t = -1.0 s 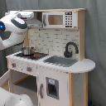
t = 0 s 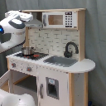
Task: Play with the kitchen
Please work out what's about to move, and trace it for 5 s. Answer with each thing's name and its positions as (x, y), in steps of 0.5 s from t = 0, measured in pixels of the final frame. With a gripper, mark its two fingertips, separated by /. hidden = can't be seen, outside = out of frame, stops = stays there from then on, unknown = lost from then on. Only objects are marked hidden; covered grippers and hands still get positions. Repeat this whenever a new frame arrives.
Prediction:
gripper: (21, 11)/(30, 13) (21, 11)/(30, 14) (21, 11)/(30, 14) (21, 11)/(29, 16) (21, 12)/(29, 17) (21, 13)/(29, 19) (22, 13)/(29, 20) (22, 12)/(29, 20) (23, 12)/(29, 21) (25, 13)/(31, 22) (28, 14)/(33, 23)

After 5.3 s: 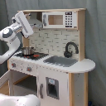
gripper: (31, 15)/(36, 24) (33, 17)/(35, 21) (36, 19)/(36, 19) (37, 19)/(37, 19) (39, 22)/(39, 22) (41, 20)/(41, 20) (45, 18)/(45, 18) (46, 18)/(46, 18) (45, 19)/(45, 19) (44, 21)/(44, 21) (44, 23)/(44, 23)

